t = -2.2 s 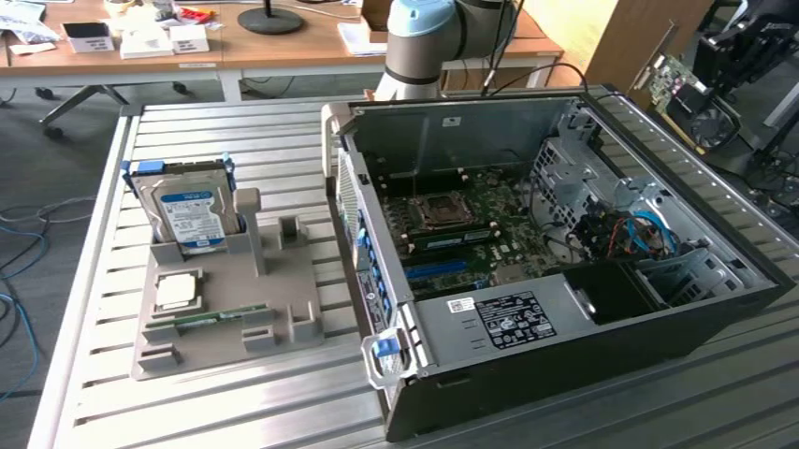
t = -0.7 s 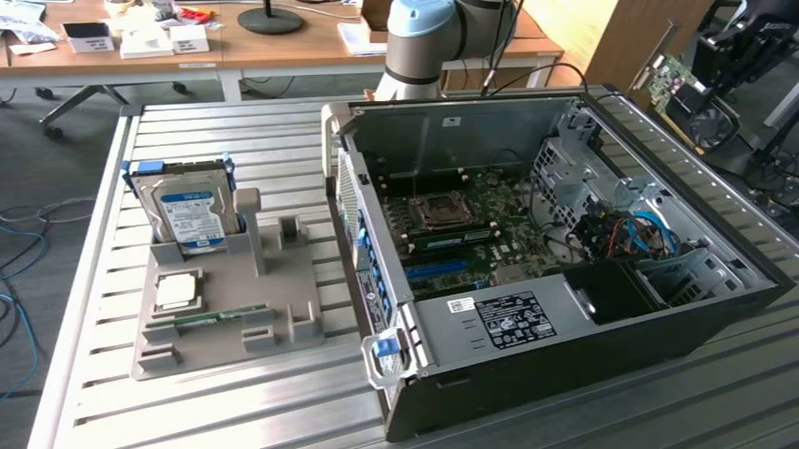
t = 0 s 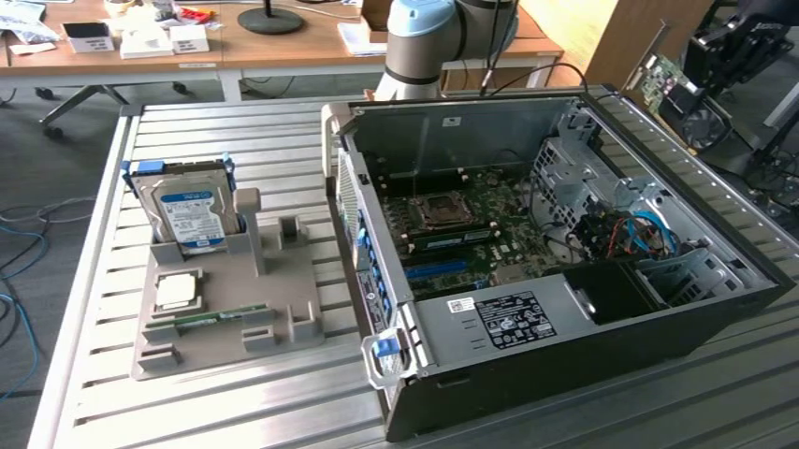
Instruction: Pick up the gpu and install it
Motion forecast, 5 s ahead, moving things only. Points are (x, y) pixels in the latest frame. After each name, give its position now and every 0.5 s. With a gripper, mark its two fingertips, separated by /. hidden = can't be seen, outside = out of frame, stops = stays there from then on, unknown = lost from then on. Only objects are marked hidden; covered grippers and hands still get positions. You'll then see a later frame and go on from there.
graphics card: (682, 101) (674, 101) (665, 101) (656, 102) (647, 102) (634, 104) (624, 104) (616, 104) (609, 105) (603, 105) (601, 105)
gripper: (696, 103)/(686, 104) (689, 104)/(679, 105) (681, 105)/(670, 106) (671, 106)/(660, 106) (661, 106)/(650, 107) (651, 107)/(640, 108) (640, 108)/(629, 109) (632, 109)/(620, 110) (623, 110)/(611, 111) stops

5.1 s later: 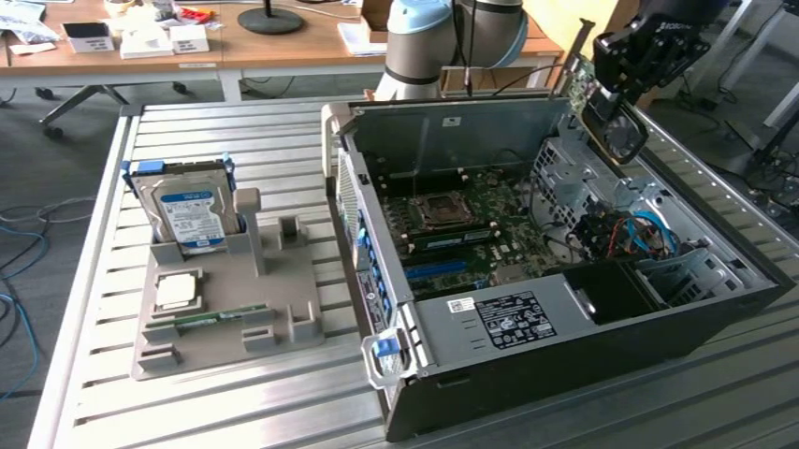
graphics card: (601, 105) (603, 108) (607, 114) stops

